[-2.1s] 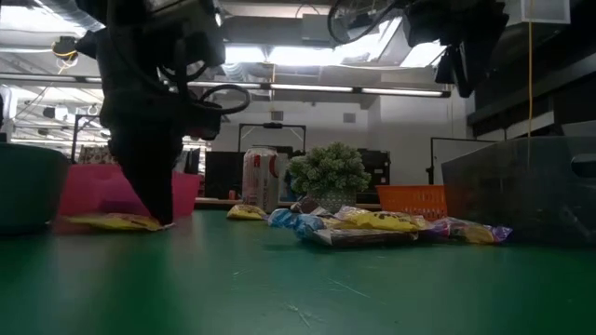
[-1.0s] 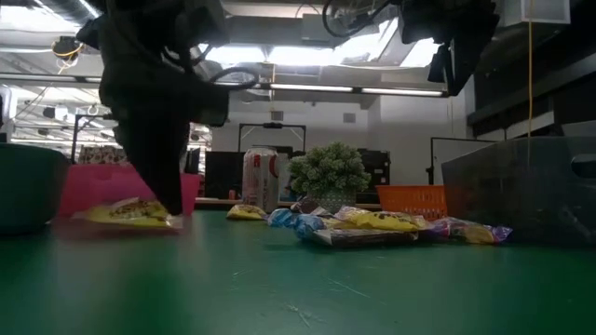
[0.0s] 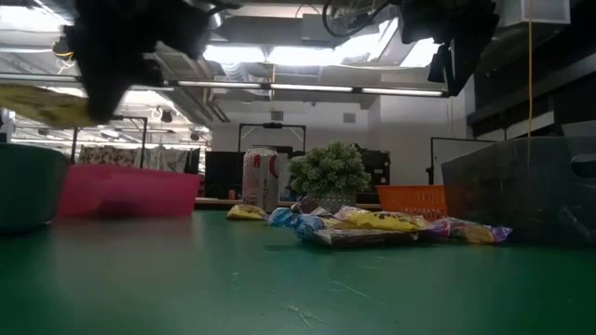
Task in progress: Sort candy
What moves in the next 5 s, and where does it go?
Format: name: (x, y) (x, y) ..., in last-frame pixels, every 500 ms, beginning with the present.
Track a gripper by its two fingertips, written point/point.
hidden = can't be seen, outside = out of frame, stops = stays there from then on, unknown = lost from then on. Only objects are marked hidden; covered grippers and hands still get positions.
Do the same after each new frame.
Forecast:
yellow candy packet: (45, 105) (2, 117) hidden hidden hidden hidden hidden hidden hidden hidden hidden
robot's left gripper: (101, 120)/(101, 120) (48, 126)/(48, 126) (72, 130)/(62, 126) (171, 122)/(165, 116) (215, 106)/(214, 101) (216, 107)/(215, 102) stops
robot's right gripper: (458, 81)/(453, 94) (458, 81)/(453, 94) (458, 81)/(453, 94) (423, 72)/(419, 86) (383, 57)/(380, 71) (339, 101)/(339, 120) (314, 179)/(325, 189) (303, 203)/(316, 215) (288, 198)/(302, 209) (287, 203)/(303, 207) (289, 222)/(305, 221)

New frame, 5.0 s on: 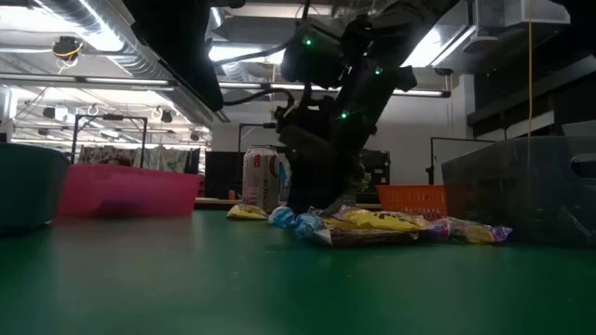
brown and silver wrapped candy: (298, 209) (289, 206) (287, 207) (286, 209) (283, 210) (280, 212) (282, 197) (303, 179) (400, 150) (497, 122) hidden
robot's left gripper: (218, 109)/(218, 104) (219, 109)/(218, 104) (219, 109)/(218, 104) (219, 109)/(219, 104) (221, 108)/(221, 103) (222, 107)/(222, 102) (222, 107)/(222, 102) (222, 107)/(222, 102) (260, 95)/(263, 89) (281, 97)/(287, 93) (285, 106)/(290, 101)
robot's right gripper: (289, 222)/(305, 221) (290, 224)/(300, 223) (292, 210)/(300, 211) (290, 189)/(297, 191) (288, 208)/(295, 209) (287, 221)/(294, 222) (289, 221)/(290, 221) (299, 171)/(299, 171) (376, 110)/(376, 111) (527, 111)/(527, 112) (537, 109)/(524, 115)

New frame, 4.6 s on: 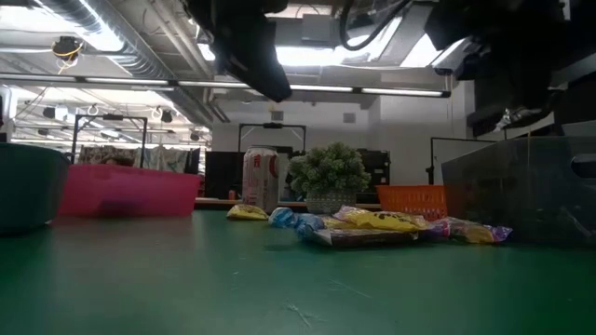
small red wrapped candy: (321, 215) (321, 215) (321, 215) (321, 215) (320, 214) (306, 198) (247, 140) (181, 118) hidden hidden hidden
robot's left gripper: (282, 99)/(288, 95) (288, 109)/(294, 104) (305, 164)/(309, 165) (311, 219)/(314, 225) (311, 231)/(313, 235) (303, 199)/(303, 199) (258, 133)/(258, 133) (163, 119)/(163, 119) (150, 117)/(150, 118) (157, 118)/(159, 122) (192, 122)/(196, 122)
robot's right gripper: (533, 110)/(532, 111) (536, 109)/(519, 117) (525, 109)/(505, 119) (516, 108)/(498, 118) (512, 107)/(494, 118) (505, 106)/(487, 117) (470, 96)/(455, 110) (409, 68)/(393, 83) (405, 72)/(390, 85) (404, 71)/(389, 84) (380, 133)/(359, 135)

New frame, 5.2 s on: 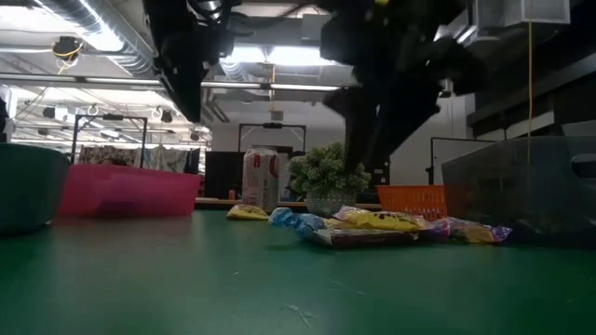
yellow candy packet: (380, 220) (380, 220) (379, 220) (380, 219) (383, 217) (379, 215) (372, 215) (362, 217) (338, 220) (321, 220) (321, 220)
robot's left gripper: (192, 120)/(196, 121) (193, 119)/(196, 120) (193, 119)/(196, 120) (193, 119)/(196, 120) (193, 119)/(196, 120) (193, 119)/(196, 120) (198, 118)/(202, 119) (207, 113)/(210, 112) (205, 107)/(207, 106) (224, 92)/(224, 88) (275, 129)/(276, 129)
robot's right gripper: (370, 165)/(350, 166) (363, 202)/(347, 205) (361, 197)/(346, 202) (360, 218)/(345, 222) (363, 219)/(347, 223) (356, 221)/(353, 222) (363, 224)/(363, 224) (350, 226)/(350, 226) (321, 214)/(321, 214) (307, 206)/(307, 206) (308, 207)/(308, 207)

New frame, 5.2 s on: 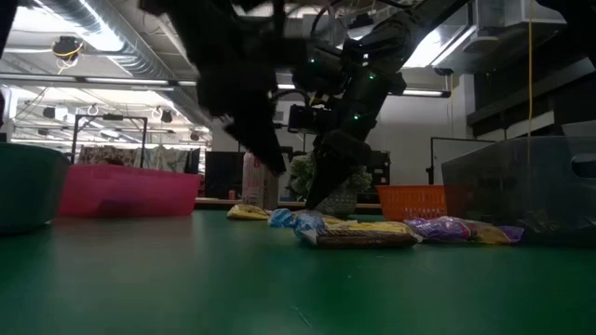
yellow candy packet: (321, 220) (320, 220) (318, 219) (303, 196) (204, 102) (73, 81) hidden hidden hidden hidden hidden
robot's left gripper: (279, 163)/(281, 168) (283, 213)/(284, 225) (283, 223)/(283, 227) (277, 209)/(277, 209) (184, 102)/(184, 102) (36, 59)/(36, 59) outside outside outside outside outside
robot's right gripper: (308, 207)/(308, 207) (308, 207)/(308, 207) (308, 207)/(308, 207) (315, 189)/(314, 189) (296, 147)/(295, 148) (295, 146)/(294, 148) (293, 145)/(293, 147) (289, 144)/(289, 145) (281, 139)/(282, 141) (274, 135)/(276, 137) (261, 179)/(264, 179)

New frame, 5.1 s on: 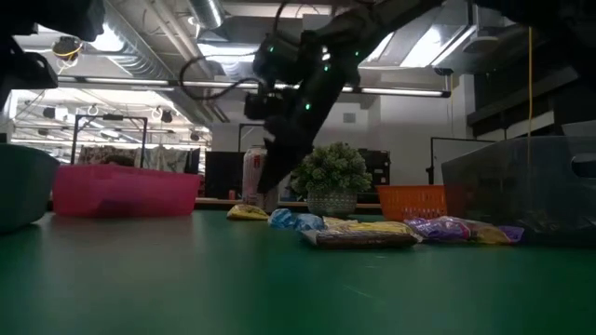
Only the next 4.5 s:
yellow candy packet: (247, 213) (247, 212) (247, 212) (238, 210) (211, 184) (193, 158) (186, 147) (176, 135) (173, 139) (155, 82)
robot's left gripper: outside outside outside (45, 129)/(34, 121) (140, 109)/(134, 104) (174, 118)/(167, 120) (179, 121)/(169, 124) (178, 121)/(169, 124) (171, 124)/(171, 124) (159, 63)/(159, 63)
robot's right gripper: (260, 189)/(263, 189) (254, 215)/(257, 213) (256, 225)/(258, 223) (253, 225)/(253, 225) (214, 175)/(214, 175) (201, 152)/(201, 153) (198, 145)/(198, 145) (185, 120)/(185, 120) (186, 120)/(186, 122) (195, 81)/(194, 100)

